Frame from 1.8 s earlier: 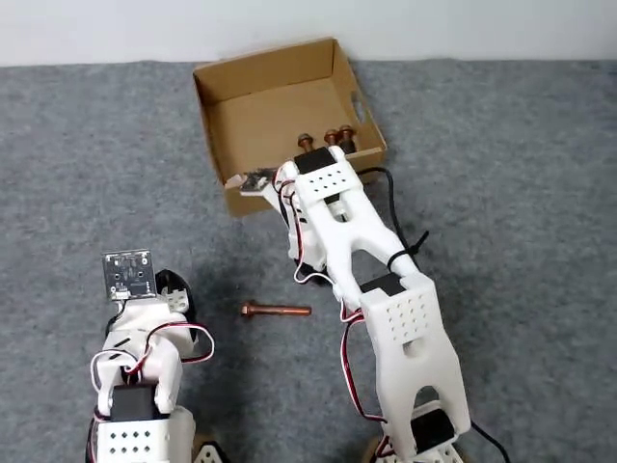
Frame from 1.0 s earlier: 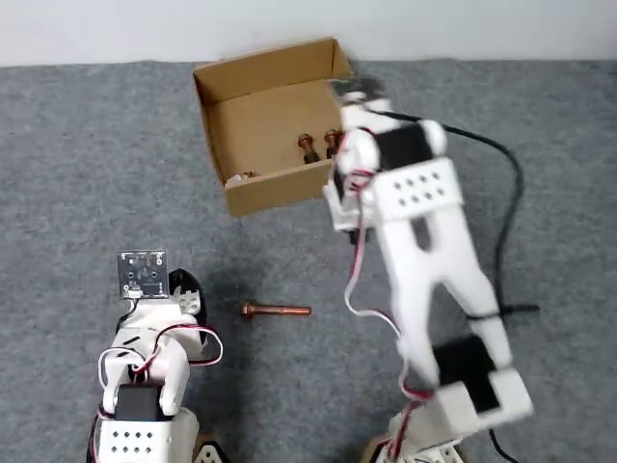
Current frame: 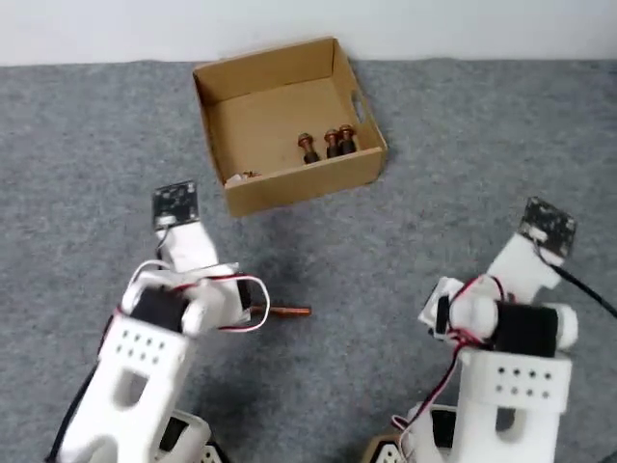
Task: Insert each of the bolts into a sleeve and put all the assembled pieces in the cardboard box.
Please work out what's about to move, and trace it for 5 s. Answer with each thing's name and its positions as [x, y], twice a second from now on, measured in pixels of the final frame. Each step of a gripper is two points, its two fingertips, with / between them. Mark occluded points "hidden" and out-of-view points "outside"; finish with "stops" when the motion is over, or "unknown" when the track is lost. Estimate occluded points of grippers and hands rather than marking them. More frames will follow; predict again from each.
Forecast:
copper bolt: [276, 310] [276, 310] [276, 310] [275, 300] [273, 278] [273, 277] [271, 275] [270, 273] [270, 273] [254, 285] [248, 263]
left gripper: [218, 289]/[241, 291] [228, 309]/[274, 299] [243, 327]/[295, 317] [248, 322]/[300, 313] [247, 295]/[298, 280] [245, 285]/[295, 268] [247, 288]/[293, 274] [243, 283]/[281, 273] [242, 280]/[273, 271] [242, 277]/[255, 271] [238, 255]/[252, 251]
right gripper: [439, 326]/[454, 333] [443, 331]/[458, 338] [443, 332]/[459, 340] [443, 332]/[459, 340] [443, 332]/[459, 340] [443, 332]/[459, 340] [443, 332]/[459, 340] [443, 332]/[459, 340] [443, 332]/[459, 340] [443, 332]/[459, 340] [428, 306]/[446, 311]

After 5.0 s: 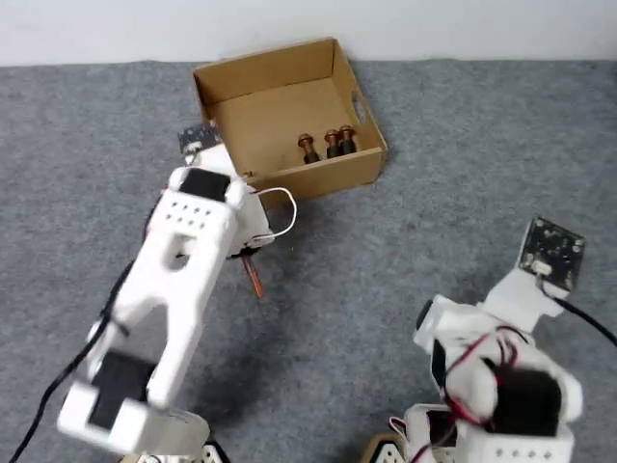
copper bolt: [248, 263] [235, 239] [247, 240] [244, 239] [265, 251] [283, 275] [295, 292] [333, 275] [375, 233] [368, 183] [334, 131]
black sleeve: hidden hidden [381, 280] [314, 291] [297, 288] [299, 291] [300, 296] [333, 277] [375, 235] [368, 184] [333, 130]
left gripper: [238, 255]/[252, 251] [218, 225]/[234, 221] [225, 223]/[245, 220] [212, 229]/[238, 223] [234, 237]/[262, 234] [256, 261]/[281, 261] [267, 269]/[302, 281] [227, 256]/[249, 264] [206, 262]/[214, 262] [211, 273]/[218, 273] [212, 279]/[219, 279]
right gripper: [428, 306]/[446, 311] [413, 293]/[434, 295] [369, 282]/[391, 277] [303, 294]/[324, 284] [284, 293]/[306, 278] [287, 297]/[307, 278] [289, 300]/[310, 281] [322, 276]/[345, 264] [362, 231]/[386, 226] [354, 181]/[378, 177] [320, 128]/[343, 124]

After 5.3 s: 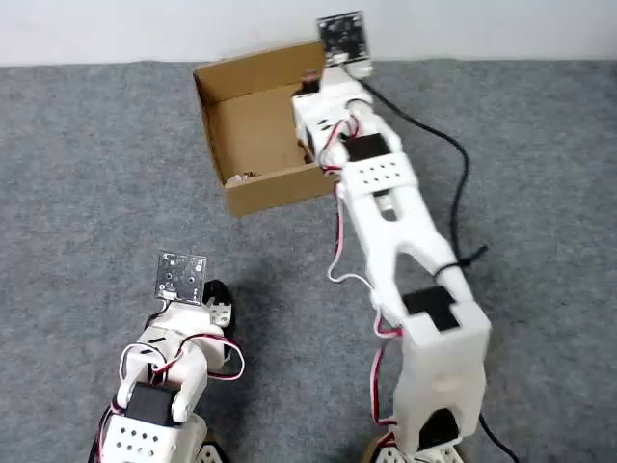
copper bolt: [313, 99] [284, 143] [279, 155] hidden hidden [279, 156] stops
black sleeve: [312, 97] hidden hidden hidden hidden [281, 160] stops
left gripper: [212, 283]/[219, 283] [212, 297]/[219, 297] stops
right gripper: [300, 96]/[322, 92] [276, 149]/[293, 142] [270, 161]/[291, 152] [270, 157]/[293, 147] [301, 163]/[326, 156] [340, 173]/[367, 170] [369, 204]/[394, 203] [394, 240]/[417, 241] [420, 276]/[440, 279] [422, 294]/[437, 295] [419, 306]/[429, 306]

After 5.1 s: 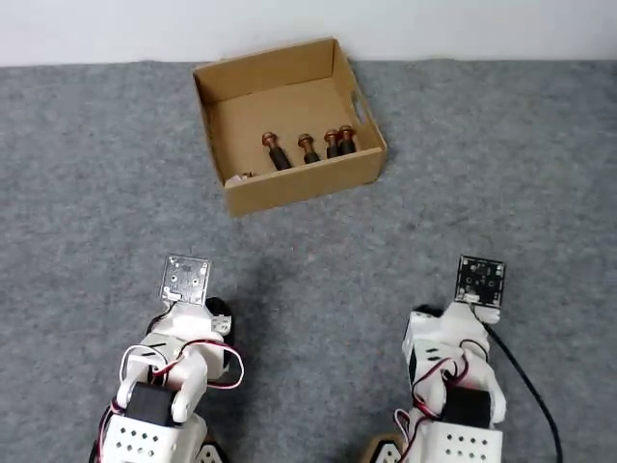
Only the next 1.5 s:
right gripper: [418, 309]/[427, 308] [417, 329]/[425, 328] [416, 340]/[424, 340] [416, 340]/[424, 340]

